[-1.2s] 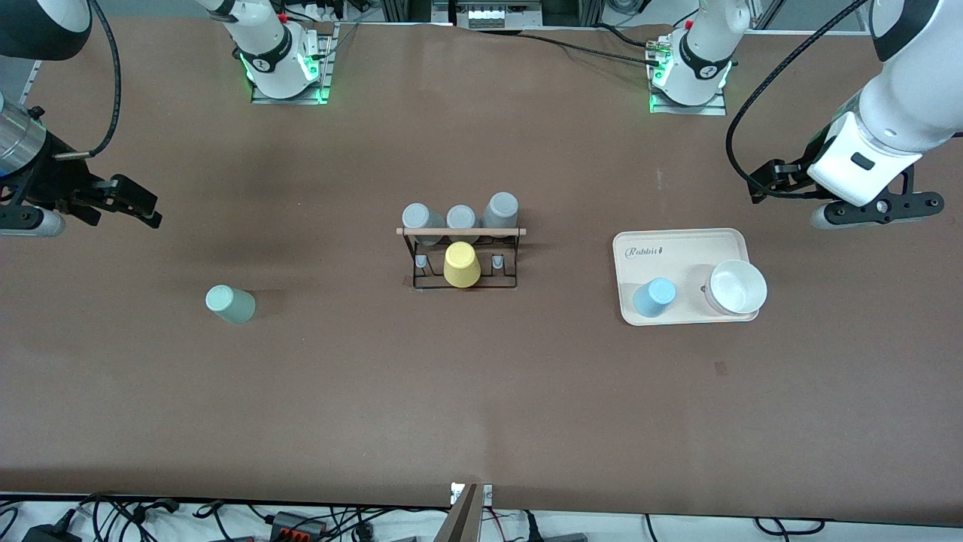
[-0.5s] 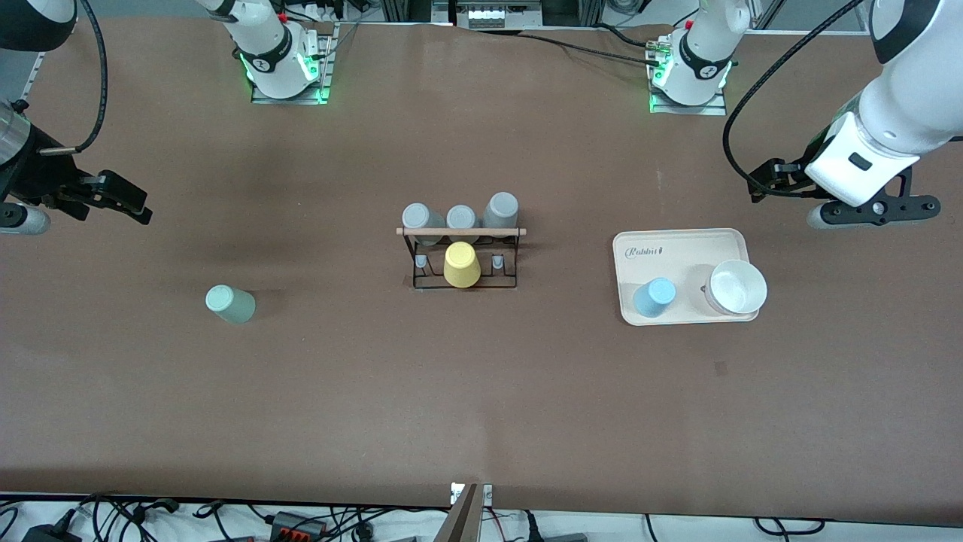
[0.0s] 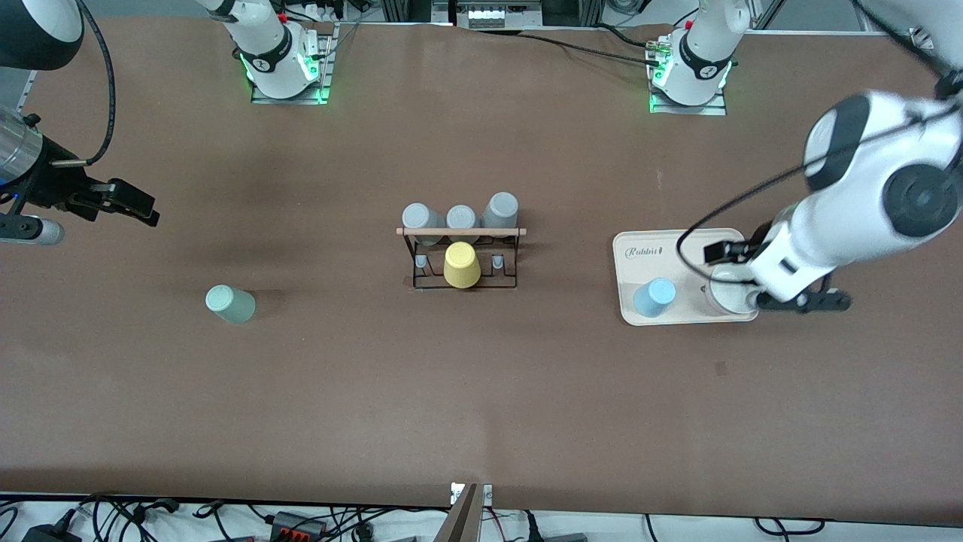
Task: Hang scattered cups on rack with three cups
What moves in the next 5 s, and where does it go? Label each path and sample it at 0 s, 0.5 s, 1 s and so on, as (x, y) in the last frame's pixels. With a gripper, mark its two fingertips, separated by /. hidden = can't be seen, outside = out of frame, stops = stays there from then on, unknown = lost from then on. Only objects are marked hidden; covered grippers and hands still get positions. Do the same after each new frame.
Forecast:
pale green cup: (230, 304) (230, 304) (230, 304) (230, 304) (230, 304) (228, 303) (225, 301) (225, 299) (273, 286) (333, 271) (382, 268)
light blue cup: (653, 297) (653, 297) (653, 297) (653, 297) (653, 297) (608, 288) (557, 277) (508, 268) (501, 267) hidden hidden
robot's left gripper: (708, 262)/(760, 262) (659, 294)/(702, 295) (641, 290)/(681, 291) (640, 293)/(678, 293) (644, 294)/(671, 294) (629, 289)/(659, 290) (544, 265)/(574, 258) (499, 262)/(528, 253) (495, 261)/(524, 253) (494, 263)/(524, 255) (553, 300)/(598, 287)
robot's right gripper: (97, 215)/(153, 220) (109, 225)/(162, 231) (140, 265)/(191, 267) (176, 301)/(220, 299) (194, 303)/(235, 301) (203, 303)/(236, 301) (197, 307)/(226, 305) (194, 295)/(224, 294) (243, 283)/(276, 285) (306, 262)/(339, 266) (362, 245)/(394, 251)

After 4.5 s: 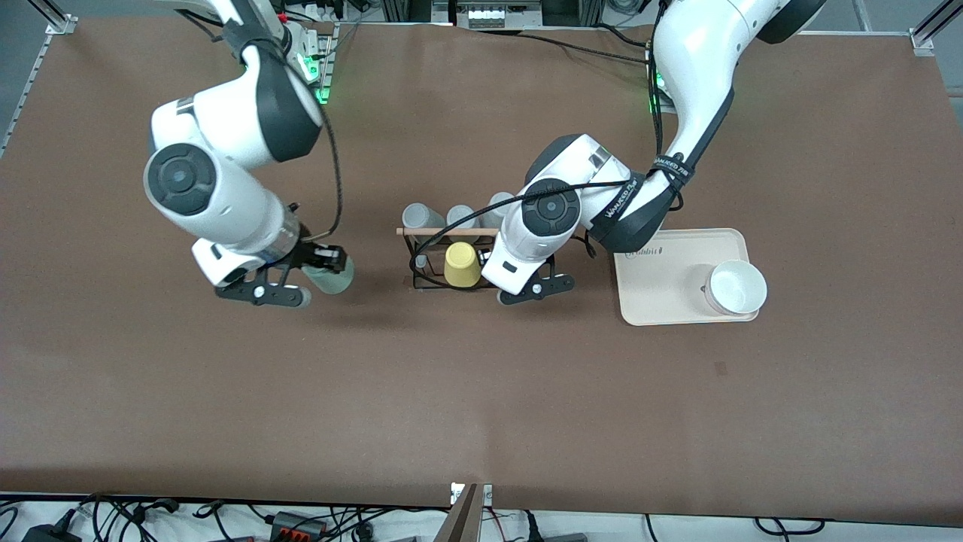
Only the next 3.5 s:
pale green cup: (330, 271) (378, 268) (420, 265) (422, 268) stops
robot's left gripper: (494, 262)/(523, 255) (539, 298)/(584, 285) (712, 252)/(767, 237) (693, 214)/(748, 202) (724, 192)/(780, 184) stops
robot's right gripper: (301, 264)/(334, 268) (358, 246)/(390, 251) (395, 250)/(426, 256) (407, 264)/(435, 269) (387, 274)/(432, 279) (220, 287)/(272, 297) (116, 254)/(171, 261) (104, 219)/(158, 225)

